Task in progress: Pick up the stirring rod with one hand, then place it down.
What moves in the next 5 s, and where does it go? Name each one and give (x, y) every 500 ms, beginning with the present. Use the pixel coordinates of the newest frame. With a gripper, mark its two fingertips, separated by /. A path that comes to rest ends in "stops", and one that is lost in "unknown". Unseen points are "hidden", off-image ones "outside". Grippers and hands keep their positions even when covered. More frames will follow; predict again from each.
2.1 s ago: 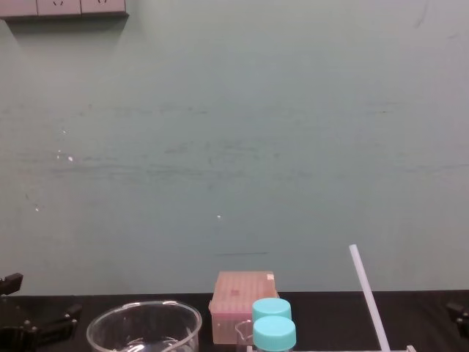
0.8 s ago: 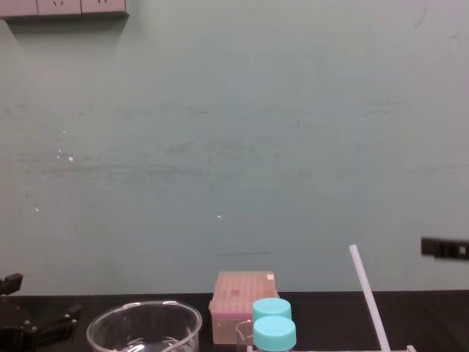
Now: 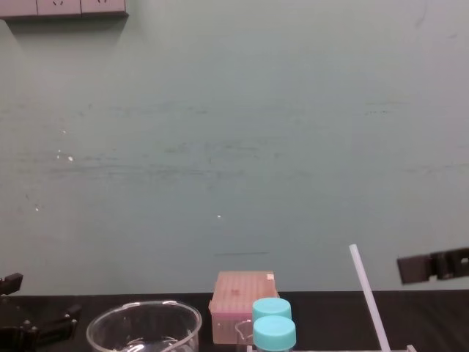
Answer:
white stirring rod: (380, 331) (380, 331) (380, 331) (380, 331) (380, 331) (381, 331) (382, 331) (385, 329) (392, 303) (396, 230) (383, 197)
right black gripper: (400, 271)/(437, 270) (363, 307)/(391, 301) (341, 296)/(372, 291) (331, 298)/(362, 293) (334, 293)/(364, 289) (339, 293)/(362, 289) (346, 294)/(359, 291) (353, 290)/(357, 289) (360, 254)/(364, 254) (369, 169)/(373, 170) (362, 142)/(366, 143)

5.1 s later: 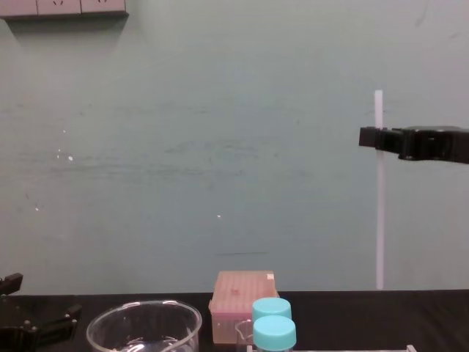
white stirring rod: (380, 190) (381, 196) (383, 202) (383, 206) (383, 205) (383, 205) (383, 205) (383, 205) (383, 205) (383, 205) (384, 185)
right black gripper: (361, 137)/(365, 137) (361, 144)/(366, 143) (362, 150)/(367, 149) (362, 154)/(367, 152) (361, 153)/(367, 152) (361, 153)/(367, 152) (361, 153)/(367, 152) (361, 153)/(367, 152) (361, 153)/(367, 152) (361, 153)/(367, 152) (364, 133)/(369, 132)

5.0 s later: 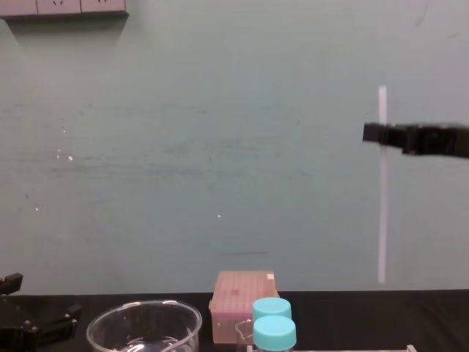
white stirring rod: (384, 185) (408, 200) (427, 221) (417, 252) (406, 276) (399, 300) (394, 314) (394, 320) (387, 325) (376, 330) (373, 333)
right black gripper: (364, 133)/(369, 132) (386, 137)/(390, 137) (402, 150)/(406, 150) (391, 183)/(395, 182) (379, 210)/(384, 208) (373, 238)/(377, 235) (368, 256)/(372, 252) (367, 263)/(371, 260) (361, 268)/(370, 259) (354, 272)/(371, 254) (353, 248)/(373, 229)

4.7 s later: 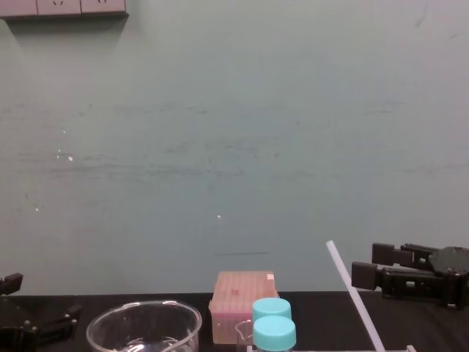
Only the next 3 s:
right black gripper: (353, 274)/(373, 253) (352, 193)/(372, 181) (349, 57)/(369, 60) (384, 132)/(429, 124) (401, 213)/(457, 199) stops

